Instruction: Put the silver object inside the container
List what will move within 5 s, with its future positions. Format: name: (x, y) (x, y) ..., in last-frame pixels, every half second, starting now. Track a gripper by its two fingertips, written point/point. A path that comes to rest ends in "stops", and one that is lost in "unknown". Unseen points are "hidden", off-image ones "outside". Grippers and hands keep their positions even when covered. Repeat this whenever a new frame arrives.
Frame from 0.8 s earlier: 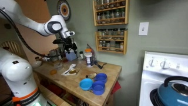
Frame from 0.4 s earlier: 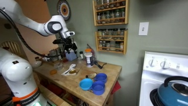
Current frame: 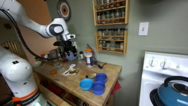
small silver object: (78, 71) (78, 71) (78, 71) (78, 71) (78, 71) (78, 71) (78, 71) (78, 71) (80, 70) (81, 69) (73, 63)
gripper: (75, 56)/(70, 56) (75, 63)/(71, 61) (77, 64)/(72, 62) (78, 69)/(72, 67) (79, 69)/(73, 67) (81, 67)/(76, 66) (80, 69)/(78, 69) (79, 70)/(78, 70) (80, 70)/(80, 70) (82, 68)/(81, 68) (74, 63)/(74, 63)

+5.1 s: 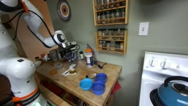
small silver object: (72, 63) (63, 61) (61, 61) (55, 62) (56, 62) (57, 62) (59, 62) (60, 62) (60, 63) (59, 63) (59, 64)
gripper: (73, 62)/(73, 63) (63, 61)/(62, 61) (62, 61)/(61, 61) (57, 61)/(56, 61) (58, 61)/(57, 61) (58, 61)/(57, 61) (60, 61)/(60, 62) (61, 59)/(61, 60) (61, 61)/(61, 61) (62, 62)/(61, 62) (61, 63)/(61, 63)

